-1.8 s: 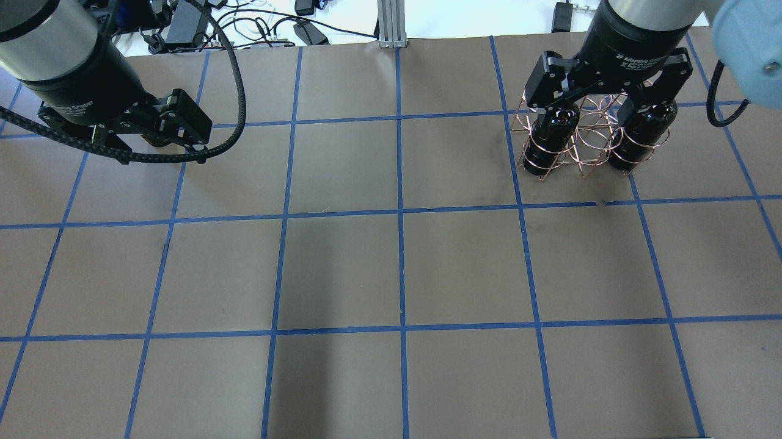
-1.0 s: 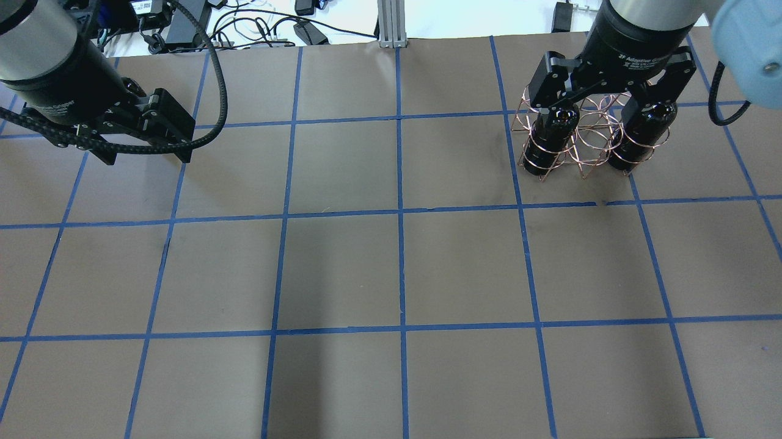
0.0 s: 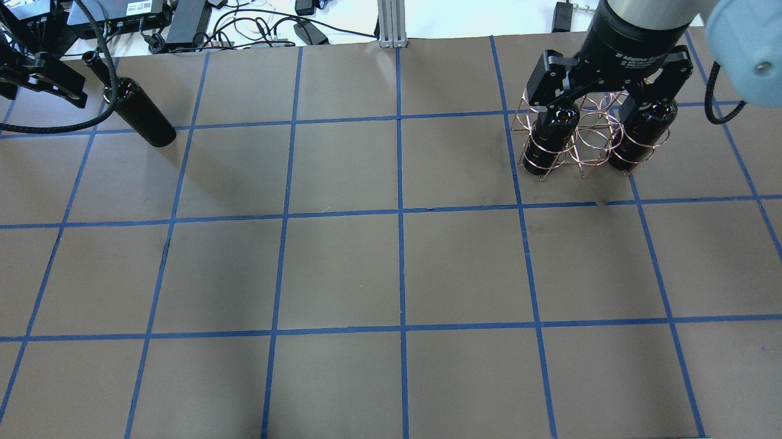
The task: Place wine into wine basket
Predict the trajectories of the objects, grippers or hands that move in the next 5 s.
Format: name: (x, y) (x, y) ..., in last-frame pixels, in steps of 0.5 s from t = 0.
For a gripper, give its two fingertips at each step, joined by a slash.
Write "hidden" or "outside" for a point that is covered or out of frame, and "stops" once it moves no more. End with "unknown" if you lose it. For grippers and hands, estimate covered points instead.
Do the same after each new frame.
robot's left gripper: (18, 96)/(82, 103) (19, 80)/(78, 85) (56, 80)/(103, 79) (60, 68)/(105, 68) (66, 62)/(110, 62) (80, 52)/(118, 53) (79, 65)/(117, 66) (88, 68)/(112, 68) (93, 63)/(118, 62) (100, 69)/(115, 69) (100, 74)/(115, 73)

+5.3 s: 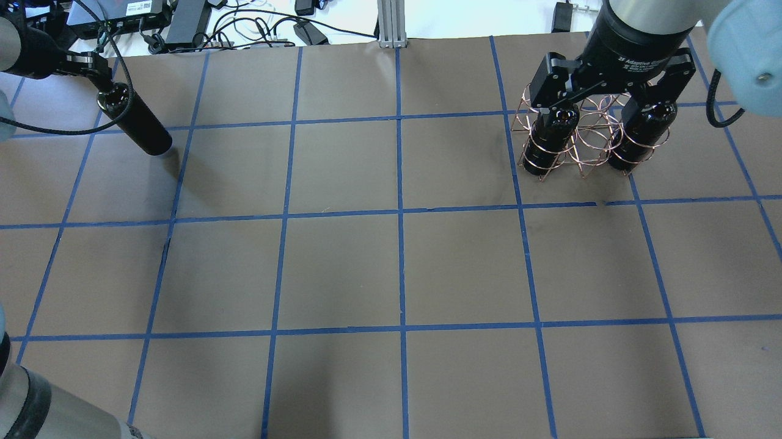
dark wine bottle: (133, 116) (157, 138) (214, 157) (274, 175) (313, 182) (340, 184) (350, 185) (353, 187) (353, 190) stops
robot's left gripper: (96, 73)/(110, 73) (118, 88)/(135, 87) (179, 111)/(198, 109) (248, 125)/(267, 124) (303, 143)/(322, 142) (323, 140)/(342, 139) (334, 154)/(352, 153) (334, 148)/(352, 147) (332, 152)/(350, 151) stops

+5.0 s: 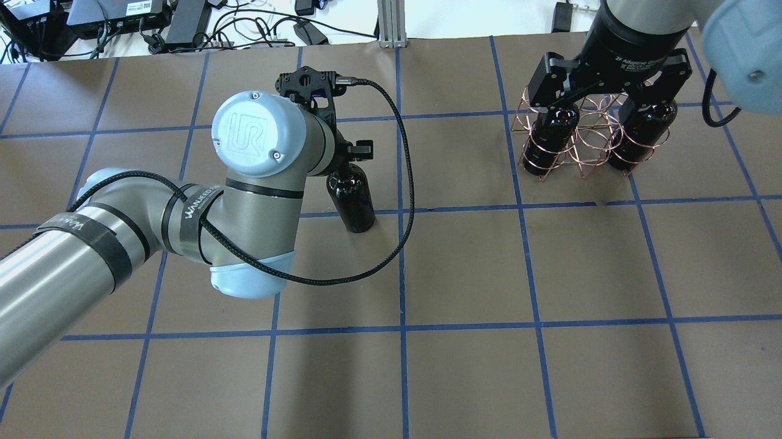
robot's left gripper: (332, 155)/(351, 154) (314, 155)/(354, 154) (303, 156)/(355, 155) (265, 135)/(328, 136) (179, 120)/(245, 118) (132, 134)/(201, 131) (144, 148)/(210, 142) (149, 158)/(215, 152) (147, 160)/(212, 154) (146, 161)/(211, 155) (141, 163)/(207, 159)
robot's right gripper: (548, 120)/(619, 119) (546, 119)/(618, 119) (529, 114)/(601, 117) (483, 119)/(553, 120) (456, 116)/(524, 118) (389, 119)/(453, 122) (337, 139)/(395, 140) (325, 154)/(380, 156) (324, 162)/(377, 162) (325, 167)/(372, 167) (332, 171)/(363, 171)

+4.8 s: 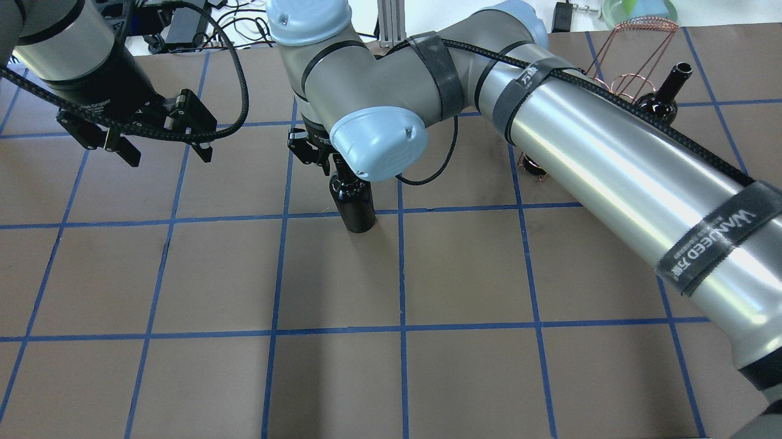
dark wine bottle: (352, 194) (352, 194) (347, 196) (365, 188) (420, 167) (508, 142) (581, 128) (631, 131) (646, 117) (636, 96) (628, 90)
robot's right gripper: (330, 170)/(366, 170) (335, 172)/(361, 172) (335, 174)/(353, 174) (350, 167)/(369, 166) (417, 133)/(439, 131) (515, 98)/(538, 95) (600, 90)/(625, 85) (666, 88)/(690, 82) (678, 73)/(700, 66) (664, 56)/(685, 49) (655, 52)/(674, 46)

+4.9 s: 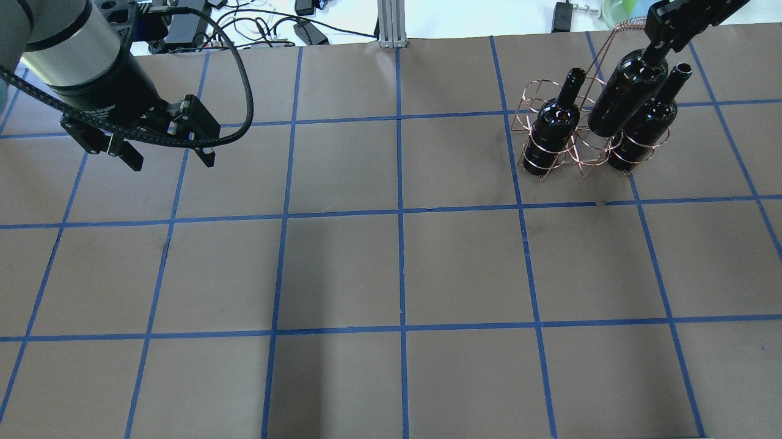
dark wine bottle: (629, 89) (624, 94) (620, 100) (616, 106) (613, 112) (610, 115) (606, 121) (602, 127) stops
robot's right gripper: (656, 51)/(676, 45) (650, 57)/(669, 51) (646, 61)/(665, 55) (641, 68)/(659, 62) (635, 76)/(652, 70) (632, 78)/(648, 73) (627, 86)/(643, 80) (623, 94)/(639, 89) (623, 99)/(639, 93) (623, 97)/(668, 81) (646, 88)/(711, 79)

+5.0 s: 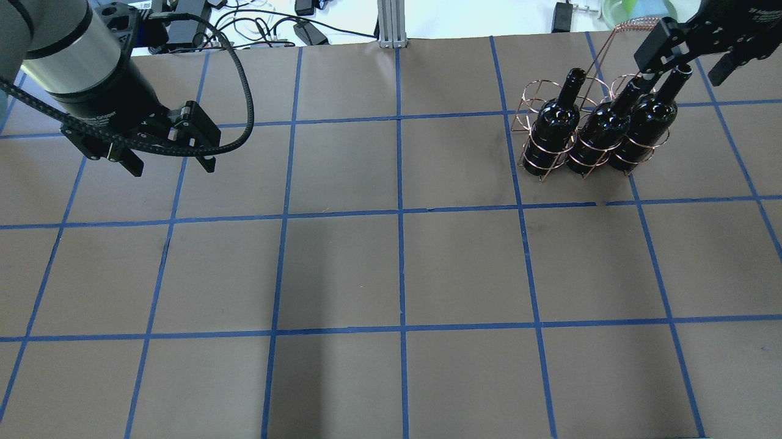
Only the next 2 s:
robot's right gripper: (647, 86)/(714, 79) (623, 81)/(697, 87) (555, 102)/(626, 107) (550, 124)/(621, 127) (559, 125)/(632, 126)

